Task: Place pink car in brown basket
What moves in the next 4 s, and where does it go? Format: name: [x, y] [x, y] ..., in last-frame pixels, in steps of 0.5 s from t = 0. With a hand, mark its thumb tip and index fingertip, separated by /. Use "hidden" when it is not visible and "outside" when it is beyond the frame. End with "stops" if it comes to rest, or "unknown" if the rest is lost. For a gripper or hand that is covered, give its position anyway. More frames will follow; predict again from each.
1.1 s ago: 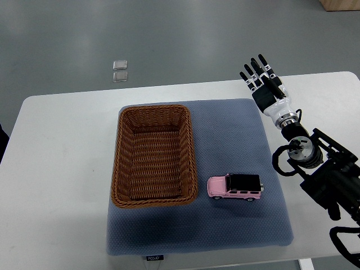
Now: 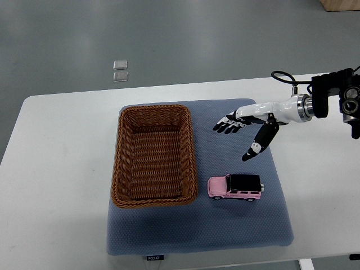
pink toy car with black roof: [235, 187] [235, 187] [235, 187] [236, 188] [238, 162] [213, 131] [160, 144] [154, 157] [153, 158]
black and white robot hand: [244, 159]/[214, 129] [260, 190]/[229, 159] [249, 200]/[224, 167] [242, 199]/[226, 176] [245, 171]/[229, 150] [221, 140]/[205, 118] [168, 152]/[151, 129] [163, 165]/[140, 133] [188, 74]/[188, 38]

